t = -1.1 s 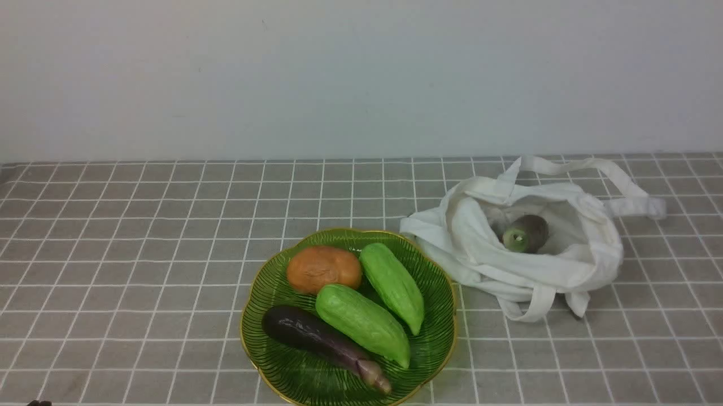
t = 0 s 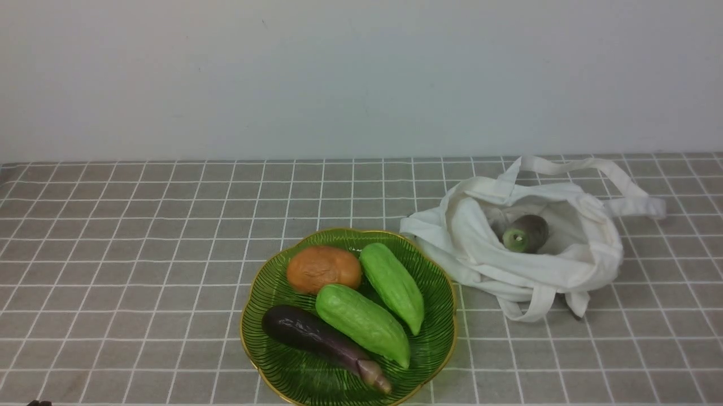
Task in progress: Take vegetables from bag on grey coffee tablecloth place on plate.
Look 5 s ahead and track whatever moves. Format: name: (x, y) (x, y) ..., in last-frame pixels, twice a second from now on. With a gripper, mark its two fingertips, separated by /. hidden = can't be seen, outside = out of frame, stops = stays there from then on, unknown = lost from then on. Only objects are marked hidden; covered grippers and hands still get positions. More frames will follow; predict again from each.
purple eggplant with green stem: (528, 232) (528, 232) (528, 232) (528, 232) (528, 232) (532, 230) (478, 222) (371, 212) (375, 283) (386, 298) (386, 299)
robot's right gripper: outside outside outside (657, 185)/(657, 186) (516, 203)/(546, 205) (501, 236)/(543, 240) (526, 191)/(551, 192) (375, 211)/(399, 204) (378, 308)/(397, 293) (349, 277)/(400, 248) (402, 107)/(442, 96)

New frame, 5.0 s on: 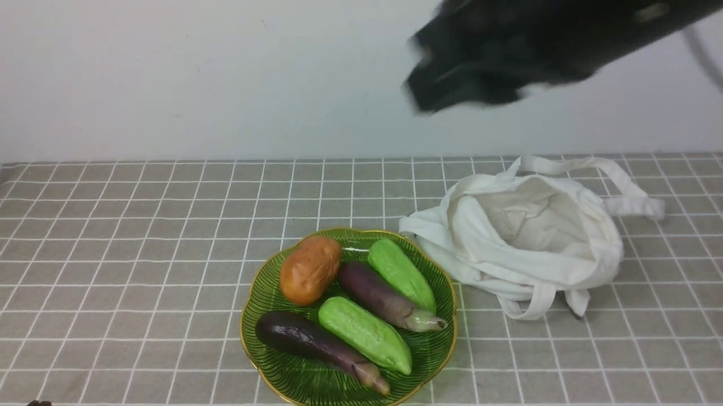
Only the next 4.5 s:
robot's right gripper: (424, 87)/(457, 79) outside outside outside outside outside outside stops

